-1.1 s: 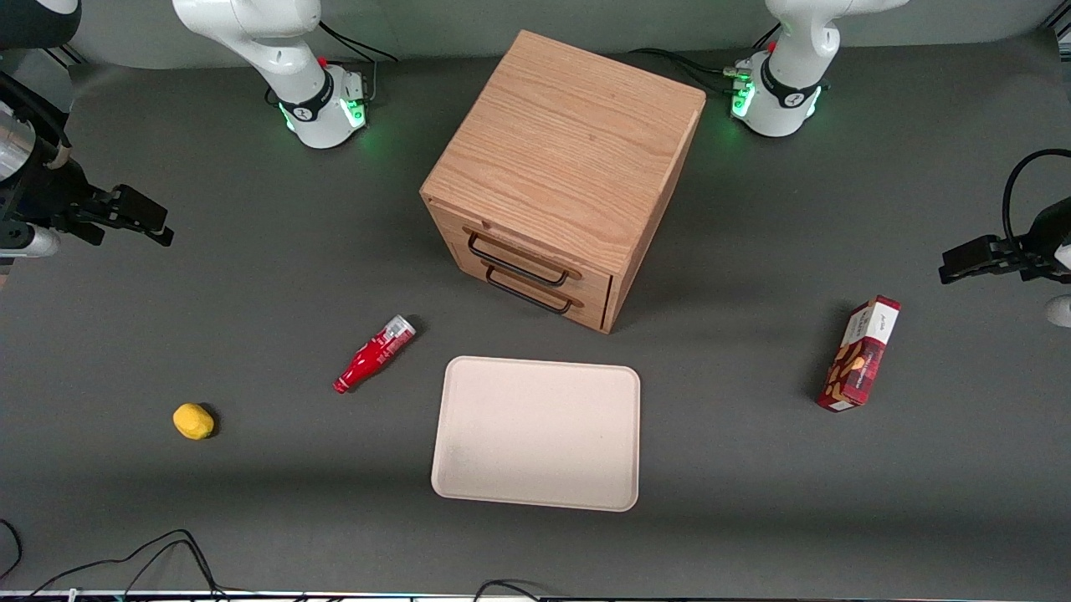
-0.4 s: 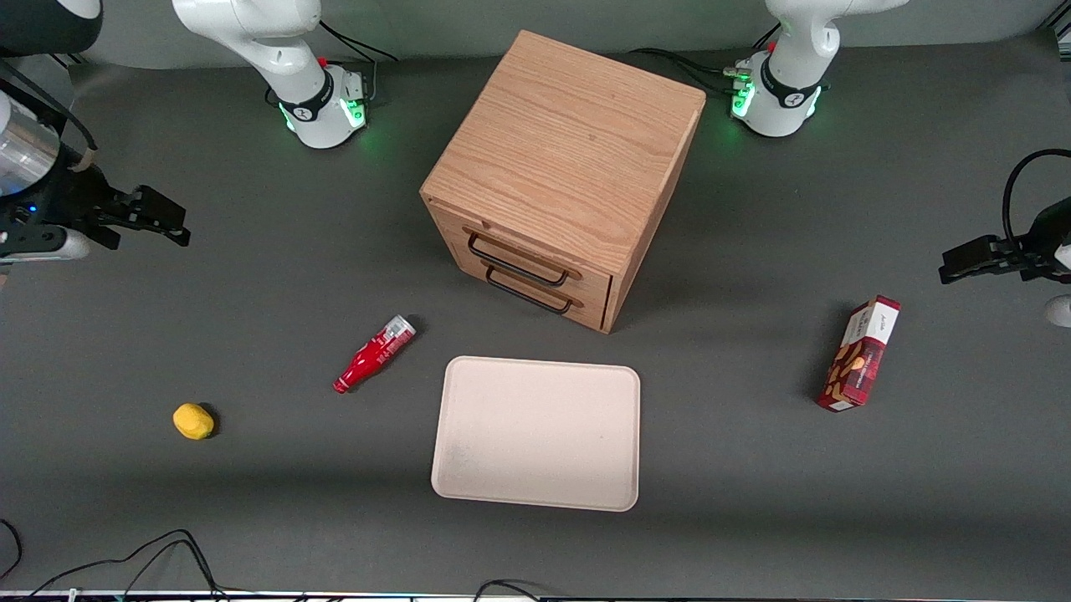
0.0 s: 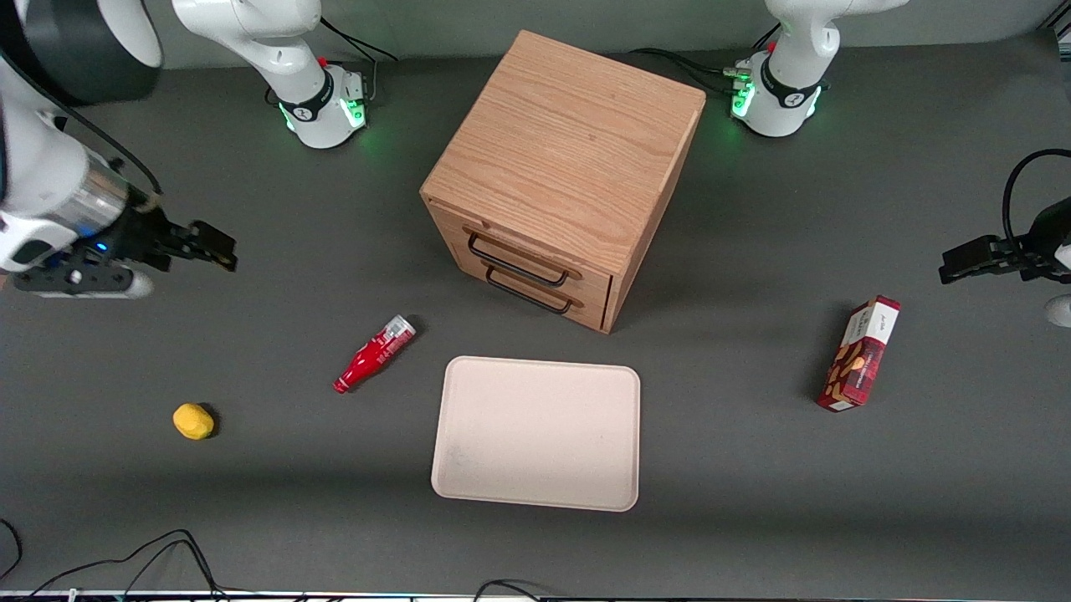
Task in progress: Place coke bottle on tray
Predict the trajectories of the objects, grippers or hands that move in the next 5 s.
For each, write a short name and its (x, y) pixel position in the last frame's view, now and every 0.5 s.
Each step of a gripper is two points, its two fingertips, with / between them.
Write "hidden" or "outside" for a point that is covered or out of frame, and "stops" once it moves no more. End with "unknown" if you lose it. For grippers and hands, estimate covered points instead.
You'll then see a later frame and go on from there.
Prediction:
red coke bottle: (375, 353) (375, 353) (375, 353) (375, 353) (376, 354) (375, 360) (359, 371) (336, 381) (375, 410) (415, 425) (443, 430)
gripper: (173, 266)/(234, 266) (292, 306)/(338, 326) (343, 316)/(379, 342) (368, 333)/(398, 361) (374, 336)/(401, 361) (380, 344)/(397, 360) (361, 357)/(380, 373) (327, 361)/(354, 372) (372, 392)/(401, 393) (429, 412)/(456, 410) (447, 421)/(472, 420)

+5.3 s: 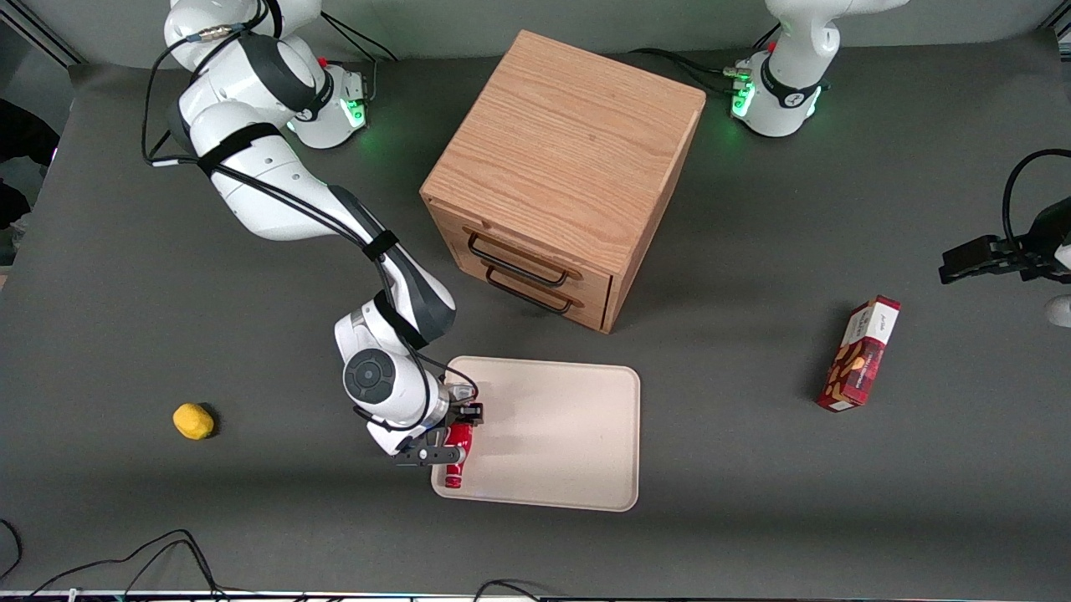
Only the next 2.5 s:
gripper: (451, 423)/(476, 422) (435, 429)/(479, 427) (348, 417)/(401, 421) (234, 333)/(288, 340) (177, 233)/(233, 238) (152, 216)/(211, 217)

